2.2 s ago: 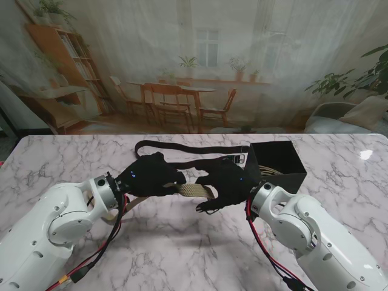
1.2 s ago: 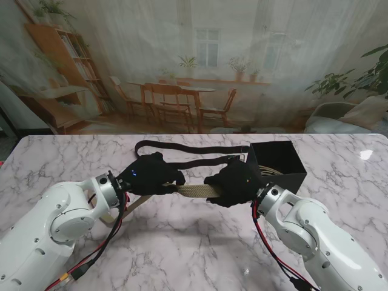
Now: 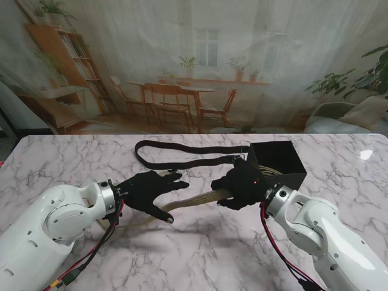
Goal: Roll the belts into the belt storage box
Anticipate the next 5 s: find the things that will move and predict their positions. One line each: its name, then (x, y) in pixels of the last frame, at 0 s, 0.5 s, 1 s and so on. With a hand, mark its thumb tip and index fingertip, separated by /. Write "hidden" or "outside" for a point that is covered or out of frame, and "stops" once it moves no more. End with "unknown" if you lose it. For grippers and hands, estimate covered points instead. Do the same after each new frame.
beige woven belt: (158, 201) (159, 201) (159, 198) (163, 196) (168, 194) (164, 199) (169, 209) (171, 212) (171, 213) (171, 213) (176, 220)
left hand: (172, 221)/(189, 185) (155, 234)/(176, 202) (145, 225)/(156, 209) (126, 209)/(126, 203) (101, 196)/(102, 190) (82, 202)/(87, 198) (100, 216)/(104, 211) (109, 219)/(113, 213) (109, 218)/(113, 212) (110, 217)/(114, 212) (120, 232)/(125, 220)
right hand: (218, 203)/(212, 186) (221, 200)/(217, 184) (226, 200)/(222, 183) (239, 201)/(237, 185) (255, 203)/(256, 188) (262, 208)/(264, 194) (261, 221)/(261, 205) (261, 229)/(261, 213) (261, 235)/(262, 220) (266, 229)/(263, 218) (279, 230)/(275, 220)

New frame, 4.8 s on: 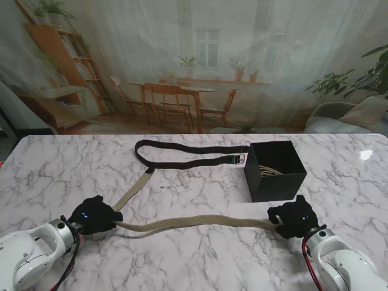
beige woven belt: (175, 218) (178, 222) (178, 222) (174, 224) (166, 224) stops
left hand: (115, 226)/(121, 218) (127, 243)/(132, 224) (115, 221)/(110, 202) (100, 223)/(100, 205) (88, 220)/(86, 203) (87, 219)/(85, 203) (91, 219)/(91, 204) (95, 220)/(98, 204) (88, 234)/(97, 205) (102, 209)/(106, 188) (116, 201)/(118, 183)
right hand: (276, 229)/(272, 219) (285, 231)/(281, 222) (286, 230)/(283, 222) (284, 230)/(280, 221) (270, 231)/(266, 223) (261, 231)/(257, 221) (254, 229)/(253, 219) (248, 227)/(249, 216) (248, 227)/(249, 215) (250, 223)/(251, 212) (267, 223)/(259, 209)

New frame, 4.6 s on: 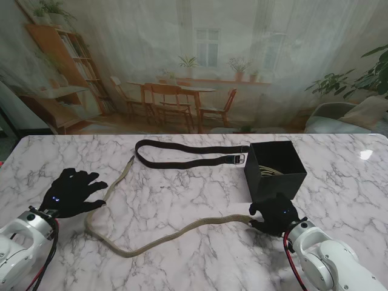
left hand: (105, 203)/(107, 185) (119, 200)/(121, 182) (132, 198)/(133, 180) stops
right hand: (250, 222)/(252, 212) (272, 223)/(261, 208) (292, 225)/(269, 205) (284, 234)/(261, 211) (276, 237)/(258, 222) (271, 238)/(268, 229) (269, 235)/(268, 225) (268, 236)/(265, 220) (264, 231)/(263, 219) (257, 223)/(252, 212) (257, 224)/(250, 218)

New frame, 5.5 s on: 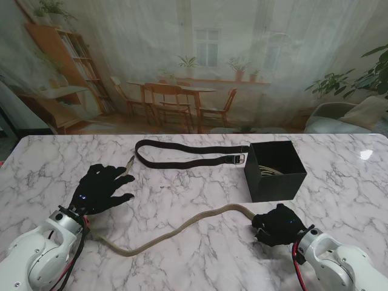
right hand: (257, 236)/(254, 224) (264, 236)/(254, 225) (264, 238)/(255, 232) (258, 241)/(255, 231) (253, 237)/(250, 228) (252, 232)/(242, 223) (252, 234)/(245, 220) (252, 235)/(247, 210) (249, 230)/(249, 214) (247, 225)/(252, 218) (246, 220)/(239, 211)

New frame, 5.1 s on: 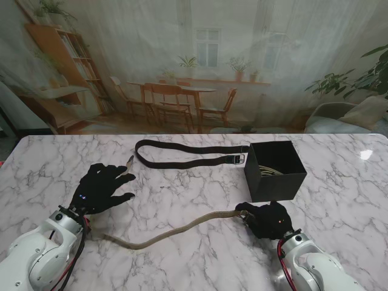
beige woven belt: (166, 217) (169, 216) (170, 216) (171, 216) (175, 216) (181, 219) (182, 219) (184, 218) (184, 219) stops
right hand: (246, 219)/(236, 209) (246, 229)/(246, 217) (249, 231)/(244, 219) (252, 233)/(243, 222) (250, 235)/(245, 227) (246, 235)/(244, 224) (242, 236)/(241, 225) (236, 240)/(240, 229) (251, 243)/(237, 229) (253, 240)/(238, 229) (246, 240)/(238, 229)

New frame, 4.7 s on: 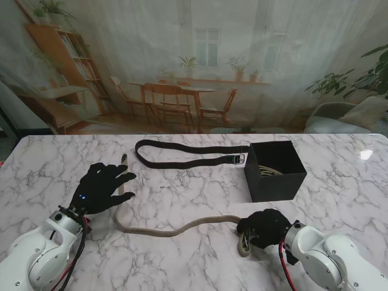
beige woven belt: (184, 220) (188, 221) (190, 215) (190, 215) (191, 214) (192, 213) (193, 214) (193, 214) (193, 214) (196, 214) (198, 214)
right hand: (250, 241)/(238, 230) (242, 239)/(238, 227) (238, 234)/(232, 221) (236, 227)/(226, 221) (235, 224)/(224, 224) (237, 233)/(231, 233) (242, 246)/(232, 232) (243, 243)/(233, 233) (242, 241)/(233, 233) (239, 241)/(233, 230) (235, 241)/(233, 227)

